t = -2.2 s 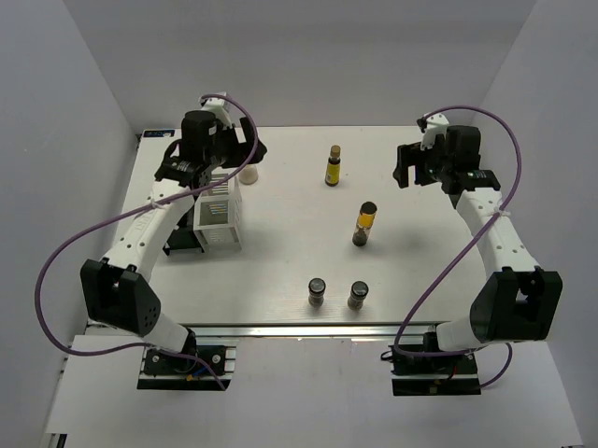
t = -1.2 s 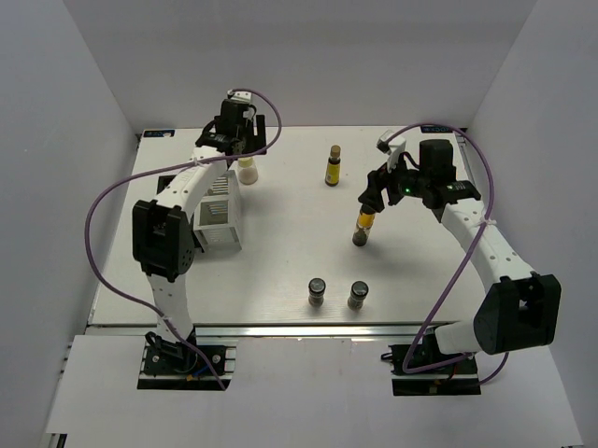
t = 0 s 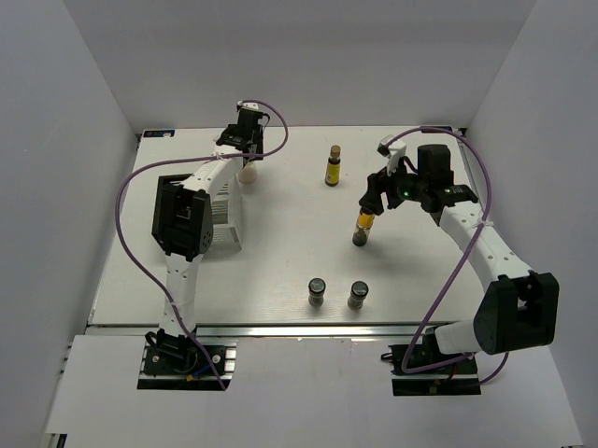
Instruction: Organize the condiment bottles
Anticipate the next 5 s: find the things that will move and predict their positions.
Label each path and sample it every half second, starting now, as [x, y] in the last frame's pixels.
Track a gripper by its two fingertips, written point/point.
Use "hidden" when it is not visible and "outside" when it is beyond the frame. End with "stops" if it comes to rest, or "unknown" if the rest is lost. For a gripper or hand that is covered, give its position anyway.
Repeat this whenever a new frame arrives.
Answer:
white shaker with pale yellow cap: [248, 170] [241, 134] [186, 162] [178, 180] [179, 187] [179, 192] stops
tall black-capped bottle with orange label: [364, 224] [364, 224] [364, 224] [364, 224] [364, 224] [364, 224] [364, 224] [364, 224] [364, 224] [364, 224] [343, 208]
robot's left gripper: [237, 154]/[252, 154] [224, 119]/[241, 116] [161, 153]/[178, 145] [156, 167]/[173, 159] [161, 177]/[177, 170] [158, 178]/[183, 169] [231, 154]/[251, 152] [301, 230]/[323, 239] [279, 225]/[305, 231] [261, 211]/[290, 214] [235, 180]/[267, 177]
robot's right gripper: [360, 201]/[377, 188] [369, 192]/[369, 192] [368, 192]/[368, 192] [368, 192]/[368, 192] [365, 196]/[372, 191] [361, 199]/[374, 187] [357, 200]/[371, 179] [363, 196]/[370, 189] [356, 212]/[374, 194] [359, 217]/[373, 203] [354, 217]/[362, 207]

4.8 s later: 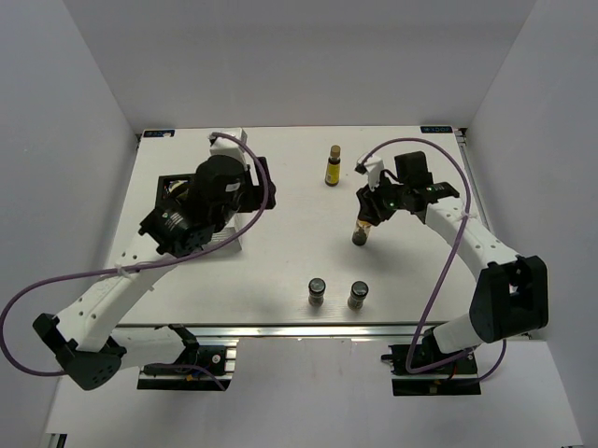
tall black-capped bottle with orange label: [364, 224] [296, 172] [229, 164] [218, 159] hidden hidden hidden [210, 181] stops
robot's left gripper: [242, 188]/[273, 187] [209, 157]/[240, 150] [193, 159]/[224, 150] [194, 165]/[226, 155] [198, 169]/[229, 160] [204, 174]/[234, 165] [214, 174]/[244, 167] [282, 164]/[286, 164] [310, 205]/[331, 207] [301, 256]/[331, 260] [310, 273]/[339, 281]
robot's right gripper: [359, 217]/[367, 207] [293, 164]/[299, 153] [226, 157]/[231, 147] [218, 156]/[224, 145] [224, 170]/[230, 158] [218, 181]/[224, 168] [214, 177]/[223, 159] [313, 109]/[321, 102] [379, 163]/[389, 160] [378, 191]/[385, 187] [377, 203]/[384, 199]

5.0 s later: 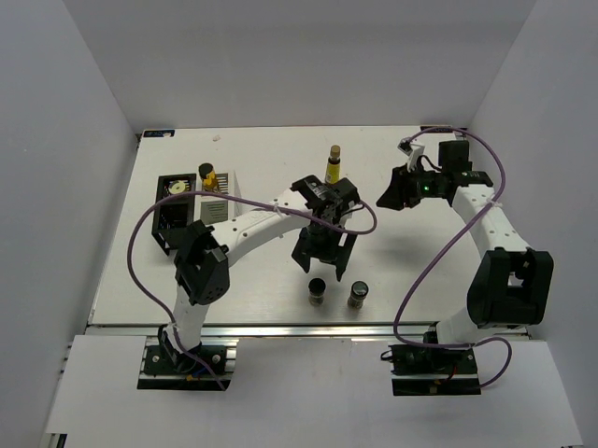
small black-capped spice jar: [317, 292] [317, 292] [317, 292] [301, 270] [260, 210] [219, 190] [171, 200] [170, 207] [172, 213] [175, 216] [178, 216]
robot's left gripper: [310, 272]/[339, 280] [310, 275]/[337, 283] [302, 286]/[328, 293] [308, 289]/[324, 293] [271, 225]/[287, 222] [205, 198]/[219, 188] [167, 207]/[176, 194] [167, 214]/[175, 201] [170, 219]/[178, 206] [174, 223]/[184, 207] [172, 214]/[184, 194]
robot's right gripper: [377, 203]/[384, 199] [378, 208]/[386, 204] [379, 208]/[386, 204] [380, 208]/[387, 204] [383, 205]/[383, 205] [372, 208]/[372, 208] [369, 209]/[369, 209] [368, 206]/[368, 206] [367, 202]/[367, 202] [366, 198]/[367, 197] [363, 201]/[368, 198]

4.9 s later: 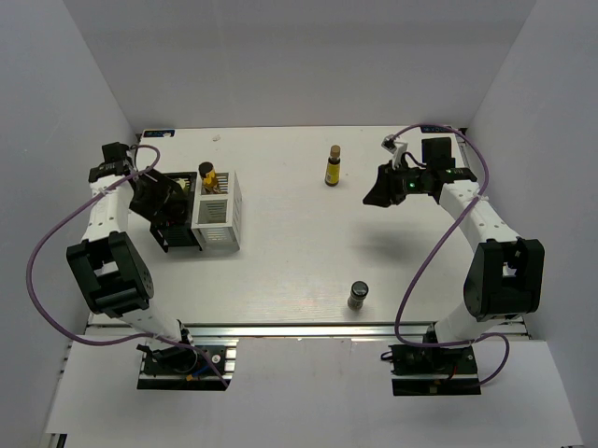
small black-capped spice jar: [358, 295] [358, 295] [358, 295] [357, 293] [353, 286] [235, 217] [180, 208] [164, 212] [168, 211] [169, 216] [168, 221]
robot's left gripper: [173, 217]/[185, 196] [161, 173]/[170, 162] [167, 182]/[182, 167] [167, 186]/[184, 171] [166, 185]/[183, 170] [144, 155]/[167, 144] [128, 156]/[154, 146] [132, 161]/[157, 149] [134, 164]/[159, 152] stops
robot's right gripper: [363, 201]/[369, 197] [361, 232]/[363, 212] [368, 299]/[361, 270] [356, 297]/[351, 272] [353, 290]/[349, 276] [237, 212]/[237, 199] [170, 201]/[174, 190] [164, 203]/[170, 192] [168, 205]/[174, 193] [170, 212]/[175, 200] [167, 216]/[173, 201]

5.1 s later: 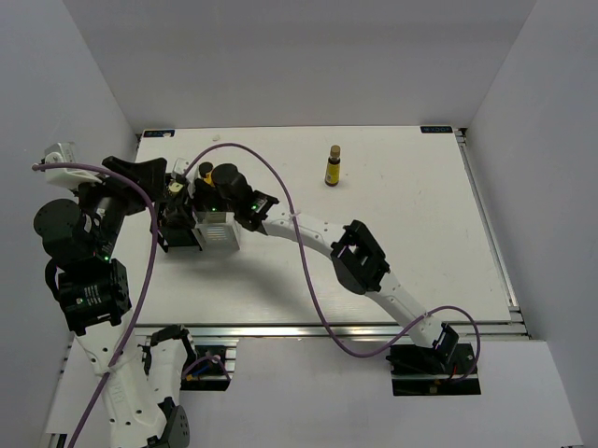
yellow-label sauce bottle with tan cap: [333, 166] [333, 166] [333, 166] [333, 166] [333, 166] [331, 167] [324, 172] [237, 182] [216, 199] [216, 209] [216, 211]
robot's left gripper: [135, 168]/[161, 157] [136, 169]/[162, 158] [171, 159]/[172, 158] [239, 173]/[256, 168] [229, 170]/[248, 164] [221, 174]/[241, 168] [212, 171]/[233, 164] [188, 164]/[211, 156] [173, 173]/[198, 165] [174, 180]/[200, 171] [176, 181]/[201, 173]
robot's right gripper: [166, 218]/[172, 200] [166, 217]/[172, 202] [258, 140]/[267, 125] [333, 154]/[355, 144] [331, 172]/[352, 164] [327, 165]/[341, 158] [320, 168]/[328, 162] [231, 176]/[235, 166] [208, 198]/[212, 188] [209, 211]/[213, 200] [207, 214]/[213, 198]

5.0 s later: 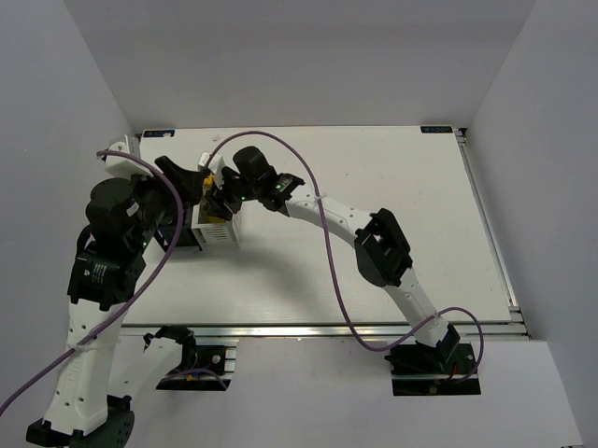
robot's left gripper: [176, 181]/[201, 173] [189, 178]/[201, 174] [202, 187]/[219, 180] [200, 209]/[222, 199] [188, 203]/[207, 194] [192, 197]/[208, 190] [194, 196]/[204, 191] [197, 198]/[206, 194] [200, 208]/[212, 204] [200, 206]/[219, 199] [196, 182]/[224, 175]
robot's right gripper: [207, 213]/[213, 198] [238, 173]/[249, 156] [291, 186]/[299, 177] [312, 184]/[315, 181] [315, 187]/[318, 183] [318, 185]/[321, 181] [318, 185]/[321, 181] [319, 184]/[322, 181] [319, 185]/[322, 181] [319, 185]/[322, 181] [315, 192]/[329, 177]

